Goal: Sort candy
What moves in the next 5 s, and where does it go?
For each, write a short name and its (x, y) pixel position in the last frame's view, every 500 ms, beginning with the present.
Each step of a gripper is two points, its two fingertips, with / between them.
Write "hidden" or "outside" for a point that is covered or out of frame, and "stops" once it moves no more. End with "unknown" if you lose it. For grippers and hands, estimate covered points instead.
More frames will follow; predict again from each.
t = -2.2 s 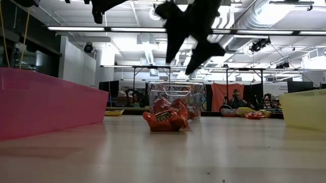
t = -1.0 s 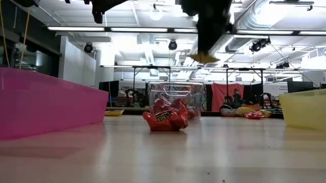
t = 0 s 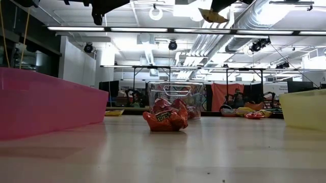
yellow candy packet: (213, 16) (223, 17) (199, 7) (127, 4) (88, 12) (73, 23) (51, 54) hidden hidden hidden hidden
robot's left gripper: outside outside outside outside (128, 11)/outside (126, 24)/(126, 13) (126, 24)/(126, 13) (126, 24)/(126, 13) (126, 23)/(126, 13) stops
robot's right gripper: (211, 16)/(211, 16) (221, 18)/(221, 18) (201, 3)/(201, 3) outside (87, 20)/(87, 20) (75, 23)/(75, 24) (52, 47)/(55, 51) (65, 32)/(77, 51) (170, 22)/(168, 32) (219, 12)/(222, 24) (215, 1)/(218, 17)

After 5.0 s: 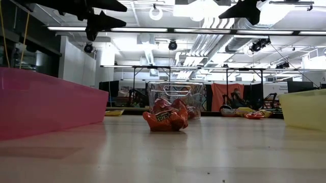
yellow candy packet: (114, 113) (114, 113) (114, 113) (114, 113) (111, 113) (108, 113) (106, 113) (106, 112) hidden hidden hidden
robot's left gripper: (126, 23)/(127, 11) (119, 27)/(125, 19) (110, 91)/(116, 91) (112, 108)/(118, 110) (110, 114)/(110, 114) (117, 87)/(117, 87) (102, 100)/(105, 101) (96, 115)/(102, 117) (111, 79)/(111, 79) outside outside
robot's right gripper: (215, 1)/(218, 17) (215, 1)/(218, 17) (215, 1)/(219, 18) (214, 3)/(218, 19) (209, 8)/(214, 24) (209, 8)/(214, 24) (209, 8)/(214, 24) (209, 8)/(214, 24) (209, 9)/(214, 24) (209, 9)/(214, 25) (206, 3)/(211, 20)

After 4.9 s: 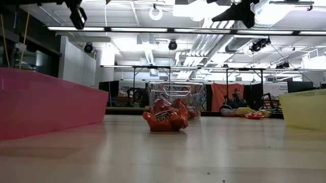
robot's left gripper: outside outside (27, 52)/(27, 52) (40, 49)/(28, 36) outside outside (141, 1)/outside (141, 1)/outside outside outside outside
robot's right gripper: (206, 3)/(211, 20) (206, 3)/(211, 20) (206, 3)/(211, 20) (206, 3)/(211, 20) outside outside outside outside outside (240, 3)/(240, 4) outside

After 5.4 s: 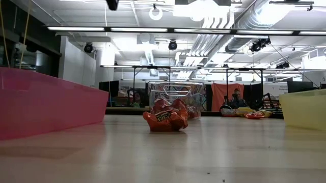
robot's left gripper: outside outside outside outside outside outside (61, 28)/(61, 28) (44, 60)/(40, 54) (65, 1)/outside outside outside
robot's right gripper: outside outside outside outside outside outside outside outside outside (211, 26)/(219, 32) (234, 87)/(244, 85)

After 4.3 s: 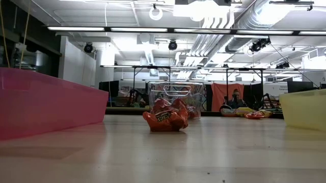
yellow candy packet: (244, 111) (244, 111) (244, 112) (241, 104) (231, 65) hidden hidden hidden hidden hidden (40, 44)
robot's left gripper: outside outside outside outside outside outside outside outside outside outside (21, 62)/(20, 61)
robot's right gripper: outside (227, 65)/(237, 65) (238, 108)/(249, 106) (241, 112)/(246, 111) (234, 67)/(234, 67) outside outside outside outside outside outside

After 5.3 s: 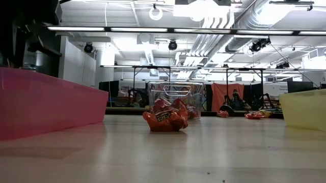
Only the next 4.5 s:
robot's left gripper: (19, 65)/(11, 58) outside outside outside outside outside outside outside (50, 58)/(49, 54) outside

